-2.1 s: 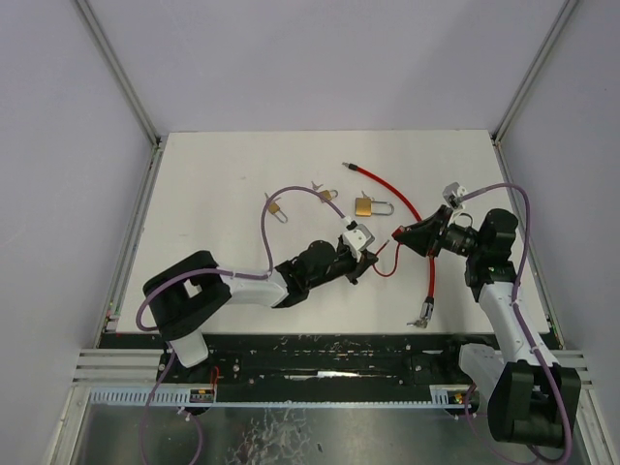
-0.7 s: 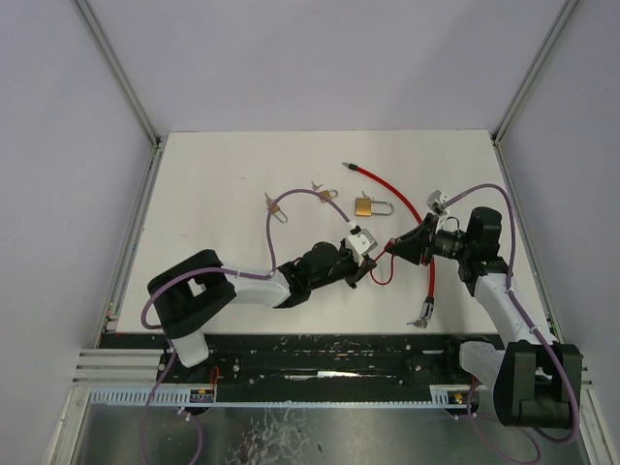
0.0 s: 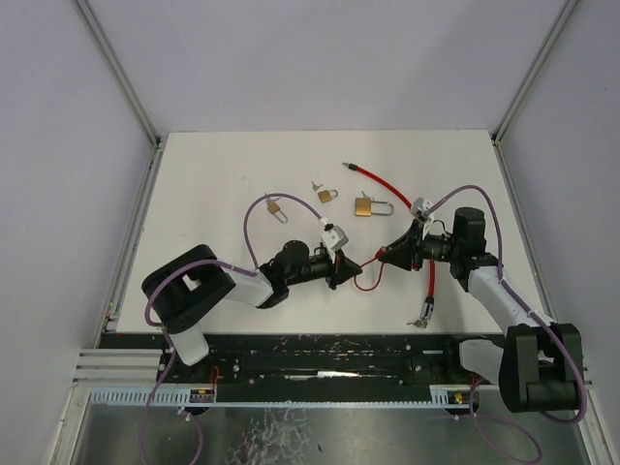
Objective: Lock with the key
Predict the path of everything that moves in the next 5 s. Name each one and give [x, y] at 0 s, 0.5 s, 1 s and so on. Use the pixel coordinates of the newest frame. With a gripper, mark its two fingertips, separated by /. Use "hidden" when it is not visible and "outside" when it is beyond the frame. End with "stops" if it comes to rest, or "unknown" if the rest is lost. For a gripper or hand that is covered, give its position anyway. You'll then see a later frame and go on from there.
small red cable padlock: [373, 266] [375, 268] [383, 268] [387, 266] [388, 264] [389, 261] [389, 260] [389, 262] [392, 263] [394, 265] [396, 266]
robot's left gripper: [362, 267]/[363, 269] [369, 275]/[370, 276] [374, 269]/[374, 271] [376, 269]/[376, 270] [375, 267]/[376, 268] [375, 265]/[376, 266] [375, 264]/[376, 265] [373, 266]/[374, 267] [375, 269]/[376, 271] stops
robot's right gripper: [379, 256]/[380, 252] [377, 257]/[378, 253] [383, 258]/[386, 249] [390, 259]/[398, 237] [400, 249]/[410, 231] [403, 242]/[408, 235] [401, 242]/[404, 238] [402, 245]/[402, 245] [403, 252]/[403, 252] [407, 260]/[409, 241] [414, 259]/[414, 247]

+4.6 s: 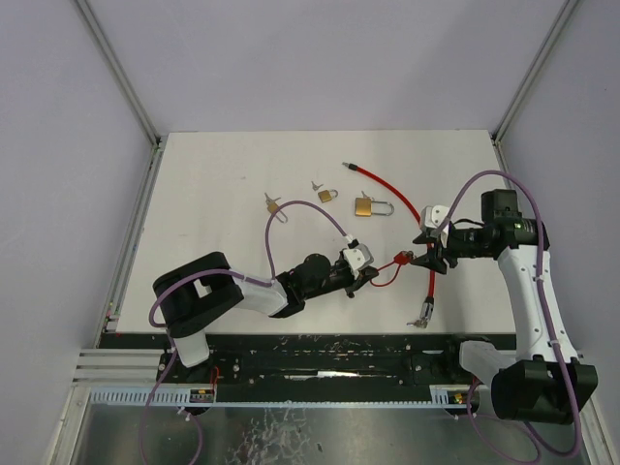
small red cable padlock: [395, 265] [396, 266] [396, 267] [396, 267] [396, 268] [395, 269] [396, 274] [399, 275] stops
robot's left gripper: [377, 270]/[378, 271] [378, 271]/[379, 272] [378, 271]/[379, 272] [378, 271]/[379, 273] [378, 271]/[379, 273] [378, 273]/[379, 274] [381, 277]/[382, 279] [387, 277]/[387, 278] stops
robot's right gripper: [410, 262]/[413, 243] [413, 259]/[413, 249] [410, 258]/[410, 255] [411, 259]/[411, 255] [413, 260]/[413, 256] [413, 262]/[413, 261] [417, 269]/[416, 268] [422, 265]/[421, 262] [427, 271]/[422, 254] [425, 274]/[422, 261] [424, 270]/[423, 267]

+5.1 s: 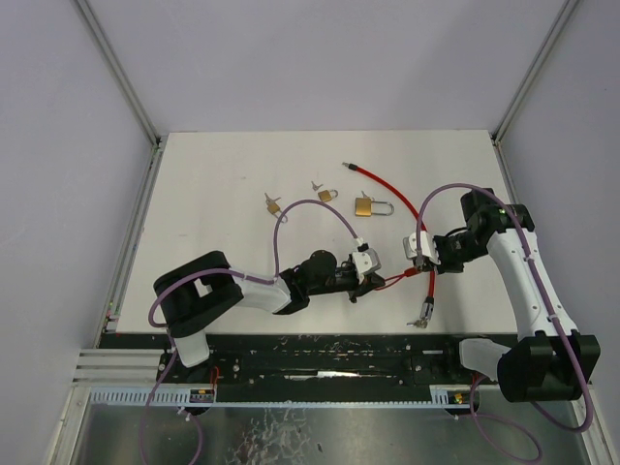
small red cable padlock: [401, 277] [400, 277] [396, 277] [394, 282] [393, 286] [394, 288] [392, 289] [389, 289] [389, 289] [389, 289] [387, 283]
robot's right gripper: [423, 269]/[423, 269] [420, 270]/[420, 269] [411, 269]/[411, 269] [404, 269]/[404, 269] [408, 286]/[408, 286] [414, 283]/[409, 264] [414, 295]/[411, 271] [404, 286]/[404, 274] [403, 284]/[403, 284] [406, 278]/[406, 278] [412, 281]/[412, 279]

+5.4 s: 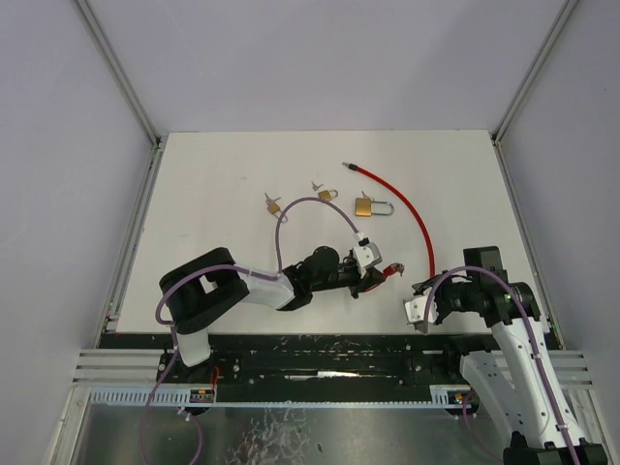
small red cable padlock: [385, 275] [386, 278] [386, 278] [386, 282] [389, 288] [396, 289] stops
robot's left gripper: [385, 276]/[385, 278] [384, 279]/[384, 281] [384, 280]/[385, 281] [384, 282]/[385, 283] [386, 288]/[386, 290] [394, 291]/[394, 292] [392, 292]/[392, 294] [392, 292]/[392, 294] [392, 293]/[392, 294] [394, 292]/[394, 293] [404, 286]/[404, 288]
robot's right gripper: [413, 293]/[412, 287] [400, 280]/[402, 261] [397, 272]/[399, 260] [398, 276]/[398, 275] [402, 285]/[402, 285] [414, 290]/[411, 286] [415, 296]/[409, 284] [412, 289]/[409, 282] [410, 288]/[408, 284] [413, 287]/[413, 287] [423, 280]/[423, 280]

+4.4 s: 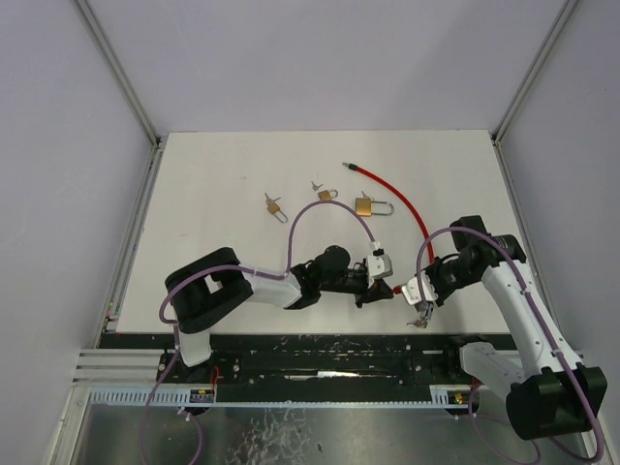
robot's left gripper: [393, 293]/[393, 294] [403, 286]/[404, 288] [401, 292]/[401, 293] [402, 289]/[402, 291] [407, 290]/[407, 291] [401, 280]/[401, 281] [398, 292]/[398, 293] [394, 285]/[394, 286] [393, 293]/[393, 294] stops
robot's right gripper: [412, 287]/[412, 287] [423, 280]/[423, 280] [419, 284]/[419, 284] [421, 280]/[421, 280] [425, 282]/[425, 282] [423, 270]/[423, 270] [421, 286]/[421, 286] [415, 276]/[415, 276] [416, 281]/[413, 270] [413, 288]/[410, 279] [411, 286]/[410, 285]

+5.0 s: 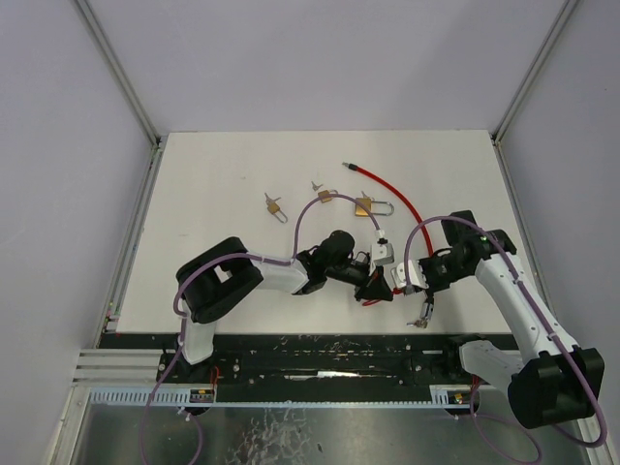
small red cable padlock: [387, 295] [391, 294] [391, 291] [388, 288] [388, 283] [386, 283] [383, 288] [382, 291] [382, 293] [383, 290] [384, 288]
robot's left gripper: [393, 295]/[393, 296] [397, 294]/[397, 295] [391, 293]/[391, 294] [398, 287]/[397, 288] [394, 288]/[394, 290] [388, 278]/[388, 279] [387, 290]/[387, 291] [386, 294]/[386, 295] [385, 295]/[385, 296] [385, 296]/[384, 297] [388, 292]/[388, 293]
robot's right gripper: [410, 285]/[410, 285] [414, 283]/[414, 283] [407, 281]/[407, 281] [414, 278]/[414, 278] [412, 276]/[412, 276] [409, 266]/[409, 266] [409, 278]/[406, 268] [406, 286]/[402, 275] [403, 284]/[402, 281] [400, 285]/[399, 282] [407, 281]/[407, 281]

